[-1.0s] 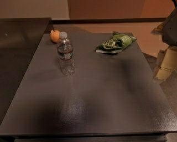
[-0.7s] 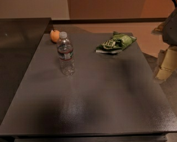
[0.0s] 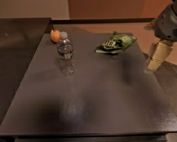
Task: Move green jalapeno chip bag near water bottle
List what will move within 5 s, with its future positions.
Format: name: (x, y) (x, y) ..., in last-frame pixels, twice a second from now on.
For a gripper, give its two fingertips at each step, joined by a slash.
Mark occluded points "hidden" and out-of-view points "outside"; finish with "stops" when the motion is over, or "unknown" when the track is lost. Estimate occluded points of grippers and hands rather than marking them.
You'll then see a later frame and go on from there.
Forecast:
green chip bag: (116, 43) (116, 43) (116, 43) (116, 43) (116, 43) (116, 43) (116, 43) (115, 44) (113, 44) (111, 51) (108, 54)
robot gripper: (148, 71)/(145, 28) (140, 64)/(140, 25) (133, 58)/(136, 23) (129, 55)/(134, 25) (125, 52)/(131, 27) (122, 50)/(129, 30) (122, 51)/(126, 32) (121, 50)/(124, 35) (121, 47)/(121, 40) (119, 45)/(119, 42) (115, 47)/(115, 44)

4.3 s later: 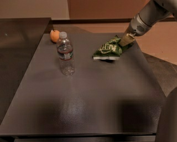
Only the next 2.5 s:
green chip bag: (113, 49) (109, 53) (105, 57) (102, 60) (98, 62) (94, 64)
robot gripper: (120, 45)/(120, 42) (116, 47)/(116, 43) (113, 49)/(112, 45) (109, 51)/(107, 46) (105, 52)/(101, 45) (100, 54)/(95, 45)

